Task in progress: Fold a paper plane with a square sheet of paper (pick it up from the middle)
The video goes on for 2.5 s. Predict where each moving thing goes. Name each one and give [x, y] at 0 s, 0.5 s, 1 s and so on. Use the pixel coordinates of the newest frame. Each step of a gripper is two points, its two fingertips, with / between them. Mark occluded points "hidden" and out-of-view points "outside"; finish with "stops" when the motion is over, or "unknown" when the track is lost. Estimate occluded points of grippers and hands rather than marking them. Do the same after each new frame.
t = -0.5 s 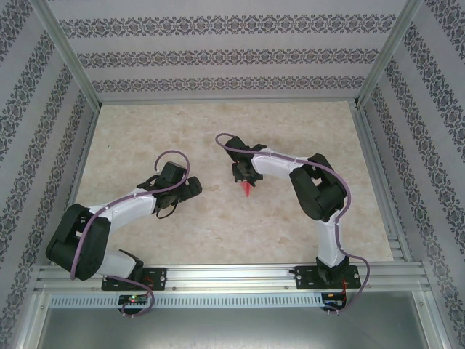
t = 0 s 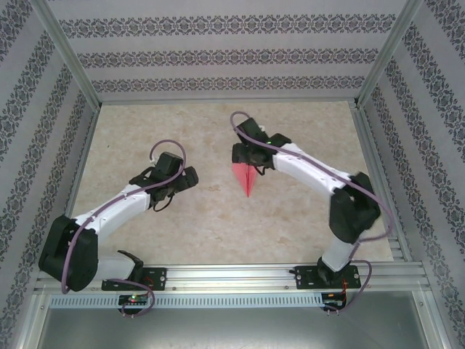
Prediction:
robot's left gripper: [168, 187]/[191, 177] [123, 170]/[149, 160] [118, 175]/[144, 169] [133, 166]/[159, 164] [136, 161]/[161, 161] [138, 159]/[163, 159]
robot's right gripper: [239, 156]/[257, 158] [309, 146]/[336, 156] [324, 163]/[349, 172] [318, 151]/[343, 158] [314, 151]/[339, 157] [314, 151]/[339, 157]

